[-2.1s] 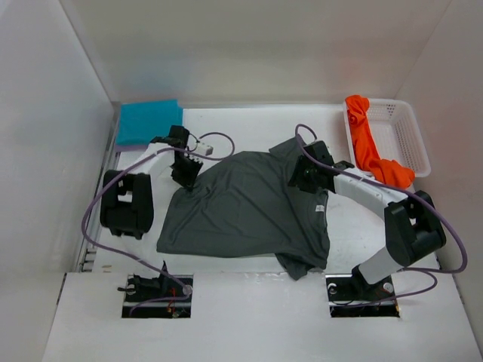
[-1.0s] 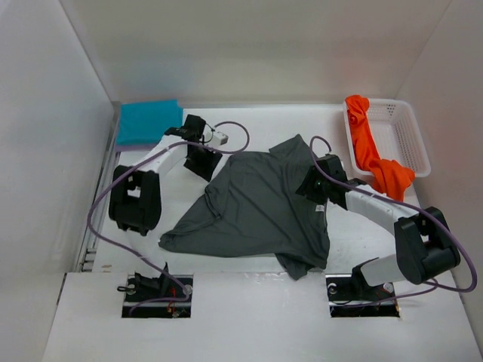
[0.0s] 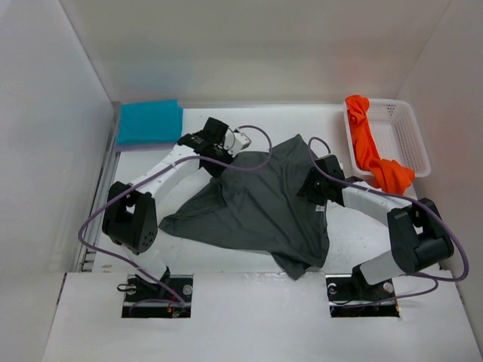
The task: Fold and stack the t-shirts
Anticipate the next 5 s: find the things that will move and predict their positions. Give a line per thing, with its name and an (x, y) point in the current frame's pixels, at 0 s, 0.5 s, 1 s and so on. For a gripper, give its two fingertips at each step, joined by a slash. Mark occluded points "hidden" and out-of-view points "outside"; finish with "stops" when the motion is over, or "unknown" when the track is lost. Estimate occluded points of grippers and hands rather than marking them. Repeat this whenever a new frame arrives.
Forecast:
dark grey t-shirt: (262, 205) (262, 205) (262, 205) (261, 205) (260, 204) (258, 202) (251, 199) (251, 199) (246, 198) (242, 198) (241, 198)
robot's left gripper: (218, 171)/(221, 175) (227, 187)/(232, 195) (196, 171)/(205, 171) (207, 178)/(212, 178) (213, 177)/(215, 177) (198, 132)/(199, 133) (176, 124)/(185, 129) (187, 146)/(196, 152) (183, 170)/(191, 176) (165, 170)/(178, 176) (148, 186)/(163, 193)
robot's right gripper: (299, 193)/(308, 198) (299, 193)/(308, 198) (298, 195)/(308, 200) (298, 196)/(307, 200) (299, 198)/(308, 203) (299, 198)/(309, 203) (300, 199)/(310, 203) (308, 199)/(320, 203) (306, 214)/(317, 217) (308, 217)/(320, 219) (307, 249)/(319, 253)

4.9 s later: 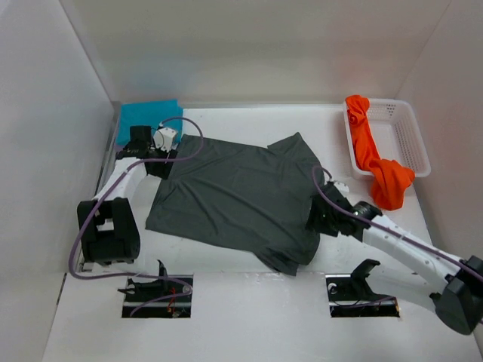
dark grey t-shirt: (241, 198) (244, 198) (250, 198) (253, 198) (253, 198) (253, 198) (253, 198) (258, 189) (252, 204) (249, 208) (248, 209)
robot's left gripper: (152, 167)/(167, 173) (146, 203)/(160, 210) (146, 203)/(160, 212) (163, 218)/(169, 234) (166, 229)/(170, 247) (167, 233)/(168, 236) (169, 231)/(170, 233) (167, 210)/(168, 213) (157, 245)/(157, 247) (159, 237)/(161, 244) (147, 161)/(158, 172)
robot's right gripper: (307, 226)/(319, 229) (301, 255)/(309, 258) (317, 247)/(317, 247) (321, 233)/(332, 238) (300, 276)/(312, 276) (294, 274)/(306, 278) (305, 272)/(305, 272) (319, 227)/(319, 227) (313, 279)/(313, 279) (316, 253)/(316, 253) (315, 280)/(315, 280)

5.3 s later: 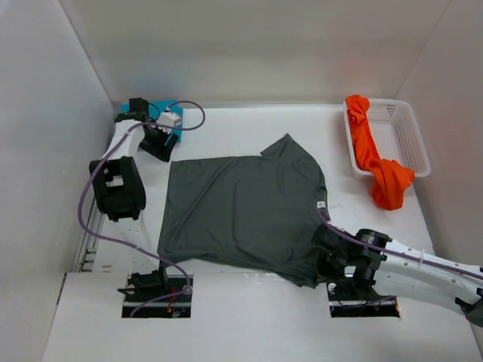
robot's left gripper: (157, 152)/(170, 160) (168, 155)/(173, 159) (165, 147)/(173, 154) (157, 146)/(167, 164) (185, 236)/(178, 257) (182, 246)/(180, 266) (189, 228)/(194, 247) (183, 206)/(192, 223) (149, 176)/(164, 187) (146, 165)/(162, 175) (145, 159)/(161, 170)
robot's right gripper: (314, 281)/(314, 281) (314, 283)/(314, 283) (313, 282)/(313, 282) (308, 268)/(308, 268) (307, 258)/(307, 258) (307, 255)/(307, 255) (307, 254)/(307, 254) (302, 239)/(314, 243) (310, 163)/(325, 166) (303, 159)/(316, 161) (302, 164)/(316, 167)

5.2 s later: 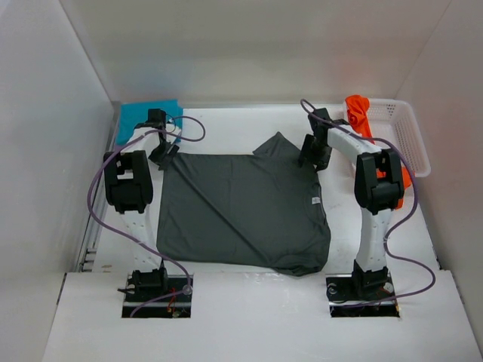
dark grey t-shirt: (244, 209) (244, 209) (244, 209) (244, 209) (244, 209) (244, 208) (244, 208) (244, 208) (253, 204) (269, 190) (271, 187)
robot's left gripper: (144, 159)/(160, 169) (144, 160)/(161, 169) (145, 157)/(162, 167) (146, 157)/(163, 167) (146, 157)/(163, 167) (145, 157)/(163, 167) (145, 157)/(163, 167) (144, 155)/(161, 165) (144, 152)/(162, 164) (154, 145)/(170, 158) (191, 116)/(207, 131)
robot's right gripper: (303, 166)/(316, 171) (311, 166)/(318, 170) (307, 163)/(313, 167) (300, 163)/(314, 181) (298, 160)/(310, 178) (294, 157)/(310, 173) (283, 136)/(305, 127) (282, 150)/(298, 135) (301, 152)/(314, 134) (319, 136)/(333, 120) (317, 128)/(332, 112)

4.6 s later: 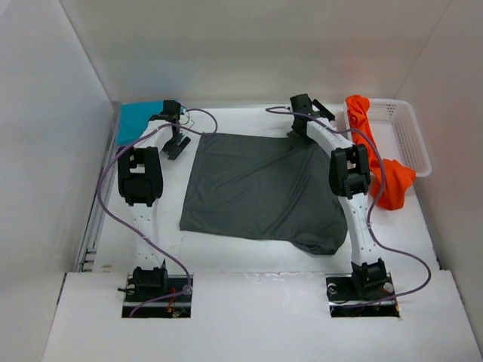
dark grey t-shirt: (270, 189) (271, 186) (269, 184) (265, 181) (261, 179) (260, 178) (260, 178) (260, 178) (260, 177) (261, 171) (261, 166)
robot's left gripper: (154, 145)/(170, 158) (191, 116)/(207, 131) (192, 121)/(207, 135) (174, 120)/(191, 132) (187, 140)/(198, 159) (177, 203)/(182, 222) (178, 202)/(182, 222) (177, 218)/(181, 235) (178, 221)/(178, 223) (180, 192)/(181, 194) (181, 190)/(182, 192)
robot's right gripper: (319, 136)/(333, 120) (317, 128)/(332, 112) (325, 119)/(348, 106) (306, 150)/(333, 142) (314, 232)/(325, 236) (324, 229)/(337, 239) (329, 227)/(341, 239) (326, 232)/(327, 232) (329, 220)/(329, 220) (331, 183)/(331, 183) (324, 167)/(324, 167)

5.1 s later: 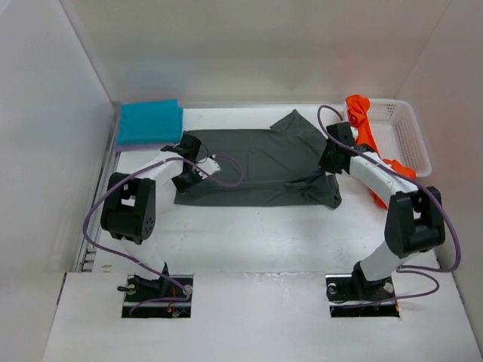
dark grey t-shirt: (260, 165) (260, 165) (260, 165) (260, 165) (260, 165) (260, 164) (259, 168) (256, 173) (251, 188) (250, 197) (250, 198)
robot's left gripper: (181, 190)/(182, 192) (177, 182)/(182, 191) (174, 174)/(182, 191) (180, 188)/(185, 202) (182, 192)/(183, 196) (181, 190)/(182, 195) (180, 190)/(182, 195) (176, 198)/(177, 201) (165, 232)/(166, 236) (156, 238)/(158, 252) (143, 154)/(157, 170)
robot's right gripper: (324, 168)/(324, 168) (318, 156)/(325, 158) (326, 185)/(337, 188) (325, 201)/(336, 205) (334, 203)/(334, 203) (336, 199)/(342, 201) (332, 200)/(344, 205) (335, 203)/(335, 203) (333, 227)/(333, 227) (329, 235)/(337, 237) (295, 141)/(308, 142)

